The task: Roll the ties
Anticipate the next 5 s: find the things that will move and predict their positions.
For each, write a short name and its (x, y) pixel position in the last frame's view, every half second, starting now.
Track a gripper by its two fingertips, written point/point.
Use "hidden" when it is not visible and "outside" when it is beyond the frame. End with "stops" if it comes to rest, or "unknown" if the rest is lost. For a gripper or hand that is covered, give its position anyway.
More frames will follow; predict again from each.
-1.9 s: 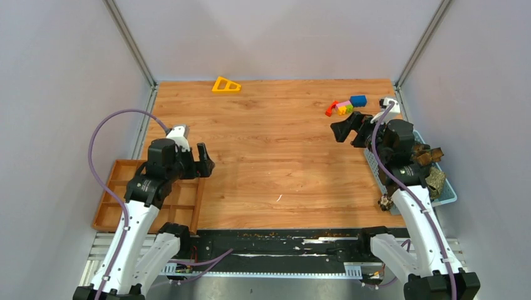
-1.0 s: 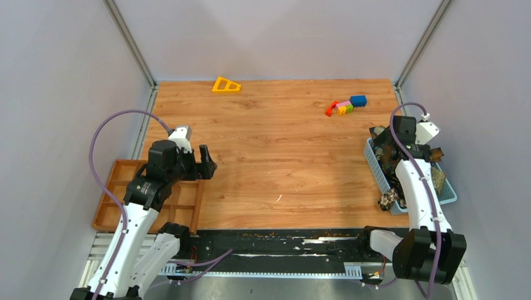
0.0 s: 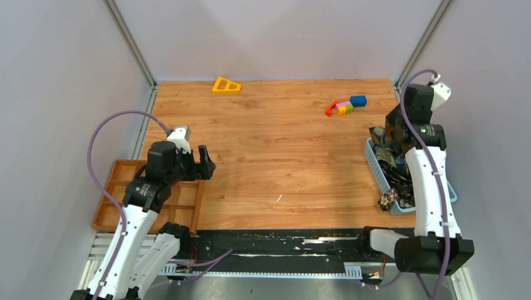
dark green and brown patterned tie: (397, 131) (318, 105) (280, 136) (274, 162) (285, 183) (285, 184) (285, 184) (285, 184) (285, 184) (285, 184) (281, 180)
robot's right gripper: (397, 116)/(398, 117) (338, 75)/(340, 76) (283, 100)/(285, 100) (294, 134)/(315, 132) (312, 165)/(336, 172) (274, 201)/(300, 207) (262, 207)/(287, 214) (260, 201)/(284, 211) (272, 214)/(295, 225) (270, 199)/(292, 212) (265, 185)/(286, 200)

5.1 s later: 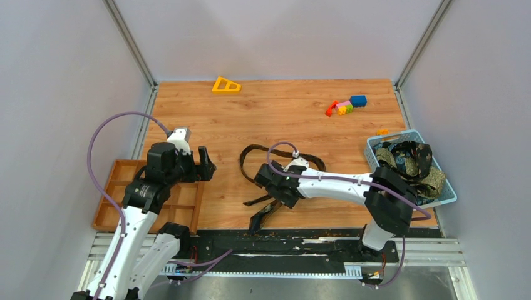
dark green and brown patterned tie: (280, 180) (282, 178) (294, 173) (301, 170) (304, 165) (304, 157) (300, 155) (300, 155) (304, 161) stops
robot's left gripper: (192, 167)/(215, 167) (192, 167)/(215, 167) (198, 169)/(219, 169) (226, 172)/(244, 174) (244, 152)/(250, 153) (240, 161)/(240, 161) (235, 201)/(235, 201) (239, 216)/(239, 216) (234, 180)/(249, 180) (252, 160)/(272, 168) (273, 165)/(290, 178)
robot's right gripper: (264, 185)/(285, 199) (276, 196)/(278, 197) (313, 194)/(315, 195) (328, 191)/(329, 191) (332, 186)/(333, 186) (351, 145)/(352, 145) (349, 122)/(350, 122) (341, 140)/(348, 138) (349, 120)/(368, 120) (339, 161)/(356, 169) (341, 162)/(358, 170)

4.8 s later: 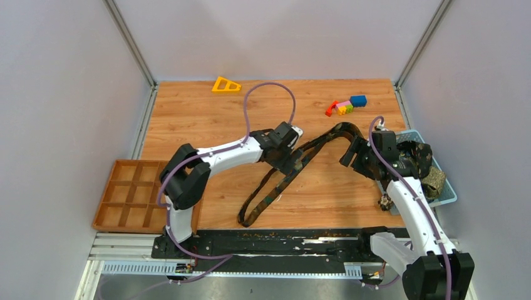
dark green and brown patterned tie: (304, 161) (304, 162) (300, 170) (297, 173) (292, 170) (289, 170) (289, 170) (289, 170) (289, 170) (291, 169) (300, 168)
robot's left gripper: (270, 158)/(288, 171) (277, 170)/(292, 183) (290, 187)/(290, 187) (293, 198)/(293, 198) (282, 188)/(282, 188) (263, 180)/(280, 179) (252, 189)/(270, 196) (248, 200)/(264, 210) (251, 210)/(265, 220) (253, 215)/(264, 224) (263, 216)/(268, 220)
robot's right gripper: (341, 161)/(358, 169) (341, 165)/(358, 173) (342, 166)/(353, 174) (335, 139)/(345, 145) (325, 122)/(336, 127) (329, 130)/(340, 133) (327, 134)/(337, 136) (330, 130)/(338, 132) (323, 123)/(331, 125) (320, 126)/(326, 128) (343, 133)/(348, 135)

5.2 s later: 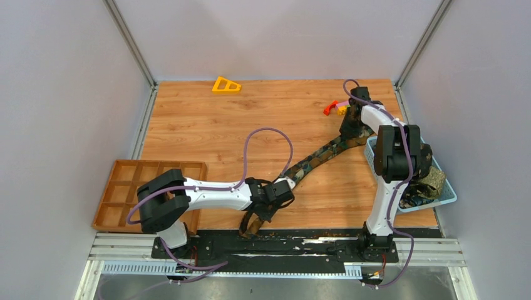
robot's left gripper: (265, 214)/(265, 214) (257, 198)/(257, 198) (251, 192)/(251, 192) (247, 188)/(258, 193) (250, 192)/(260, 197) (266, 182)/(273, 185) (265, 185)/(271, 187) stops
robot's right gripper: (344, 135)/(349, 137) (341, 125)/(347, 127) (332, 138)/(338, 140) (322, 149)/(328, 150) (328, 150)/(335, 151) (351, 146)/(357, 150) (353, 144)/(355, 146) (355, 138)/(357, 139) (356, 135)/(360, 137) stops

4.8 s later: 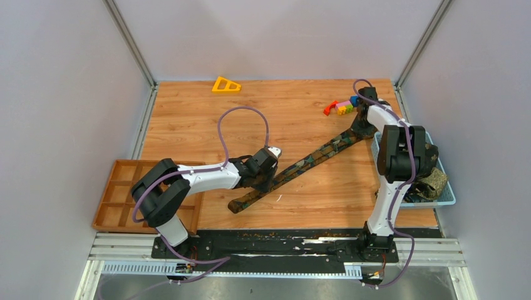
dark green and brown patterned tie: (307, 163) (308, 162) (308, 162) (308, 162) (313, 160) (319, 158) (320, 158) (320, 158) (320, 158) (318, 160) (314, 162)
robot's left gripper: (266, 187)/(270, 189) (267, 187)/(271, 188) (258, 187)/(270, 192) (229, 187)/(251, 192) (223, 199)/(242, 202) (224, 198)/(241, 195) (237, 202)/(249, 193) (244, 200)/(251, 192) (248, 199)/(248, 199) (243, 197)/(243, 197) (227, 208)/(239, 208)
robot's right gripper: (359, 136)/(359, 136) (357, 129)/(357, 130) (351, 128)/(358, 130) (312, 143)/(320, 144) (310, 160)/(314, 161) (323, 155)/(327, 156) (325, 149)/(330, 150) (324, 156)/(328, 157) (319, 159)/(323, 160) (296, 167)/(300, 167) (267, 181)/(270, 180)

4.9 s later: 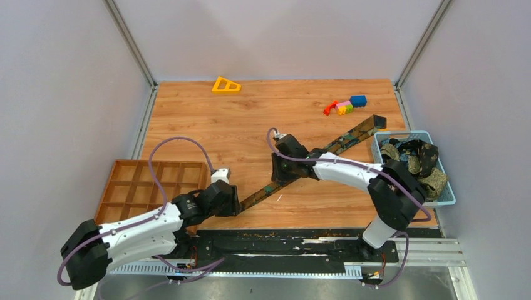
robot's left gripper: (229, 207)/(240, 207) (221, 211)/(234, 210) (224, 210)/(234, 207) (230, 213)/(236, 208) (235, 212)/(240, 208) (237, 208)/(237, 208) (231, 210)/(231, 210) (230, 212)/(230, 212) (230, 210)/(230, 210) (231, 204)/(231, 204) (235, 200)/(235, 200)
robot's right gripper: (273, 179)/(276, 179) (267, 194)/(269, 193) (267, 193)/(270, 193) (269, 190)/(271, 189) (273, 191)/(275, 190) (271, 189)/(274, 189) (249, 197)/(251, 196) (238, 204)/(239, 203) (242, 203)/(243, 202) (238, 204)/(239, 203) (242, 200)/(243, 200)

